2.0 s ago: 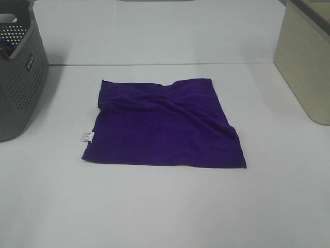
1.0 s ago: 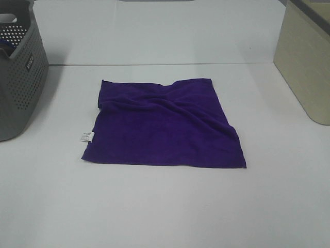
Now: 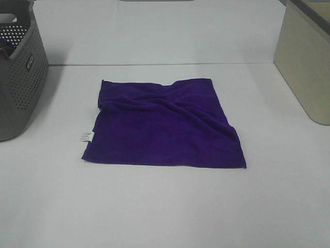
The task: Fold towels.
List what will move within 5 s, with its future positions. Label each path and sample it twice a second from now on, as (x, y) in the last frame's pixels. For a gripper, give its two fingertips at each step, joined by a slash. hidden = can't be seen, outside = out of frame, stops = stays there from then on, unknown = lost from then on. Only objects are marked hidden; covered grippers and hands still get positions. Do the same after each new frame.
left gripper: outside outside outside outside outside (2, 126)/(30, 123) (38, 138)/(78, 135) (48, 144)/(88, 139) (57, 153)/(97, 143) (76, 154)/(114, 145) (108, 154)/(135, 150)
right gripper: outside outside outside outside outside (243, 125)/(284, 128) (234, 130)/(268, 144) (235, 132)/(269, 146) (231, 138)/(263, 156) (218, 143)/(248, 157) (200, 151)/(222, 157)

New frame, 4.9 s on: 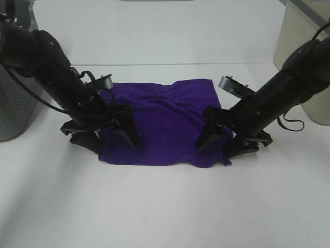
purple towel: (164, 125) (166, 124) (166, 129) (164, 125) (161, 121) (160, 118) (161, 119) stops
left gripper: (101, 153)/(137, 147) (126, 157)/(130, 157) (115, 164)/(119, 164) (114, 140)/(118, 140) (113, 115)/(116, 115) (109, 99)/(115, 98) (99, 97)/(112, 98) (89, 95)/(109, 97) (82, 97)/(106, 98) (80, 105)/(103, 102) (77, 115)/(99, 110)
right gripper: (197, 148)/(226, 156) (207, 159)/(212, 159) (213, 170)/(218, 171) (213, 143)/(217, 144) (212, 117)/(216, 117) (211, 100)/(218, 100) (208, 101)/(223, 101) (205, 102)/(228, 102) (206, 100)/(234, 99) (212, 92)/(243, 91) (214, 89)/(246, 89)

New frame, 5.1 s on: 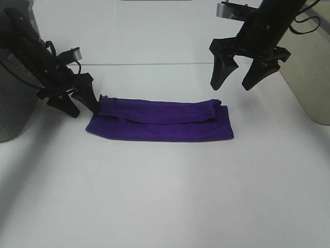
purple towel: (162, 120) (162, 120) (162, 120) (167, 121) (151, 121) (162, 117) (175, 119) (179, 117) (179, 117) (180, 118) (183, 119)
left gripper: (76, 117)/(97, 112) (78, 118)/(102, 108) (95, 120)/(120, 110) (116, 125)/(121, 124) (107, 115)/(111, 114) (145, 102)/(150, 101) (189, 108)/(199, 107) (173, 90)/(198, 89) (108, 58)/(133, 58) (92, 49)/(118, 48) (92, 49)/(118, 48)
right gripper: (214, 89)/(246, 90) (214, 89)/(246, 90) (213, 89)/(245, 90) (214, 93)/(247, 94) (216, 92)/(248, 94) (218, 82)/(251, 84) (222, 65)/(256, 67) (221, 55)/(255, 57) (196, 67)/(225, 69) (163, 100)/(186, 99) (172, 114)/(195, 112)

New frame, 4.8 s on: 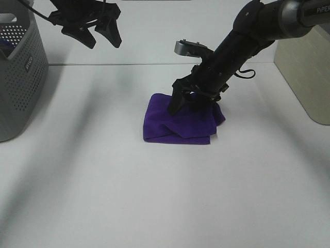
right gripper: (171, 114)/(194, 111) (173, 114)/(196, 113) (179, 115)/(202, 112) (184, 113)/(206, 108) (192, 94)/(216, 90) (256, 42)/(293, 38) outside outside outside outside outside

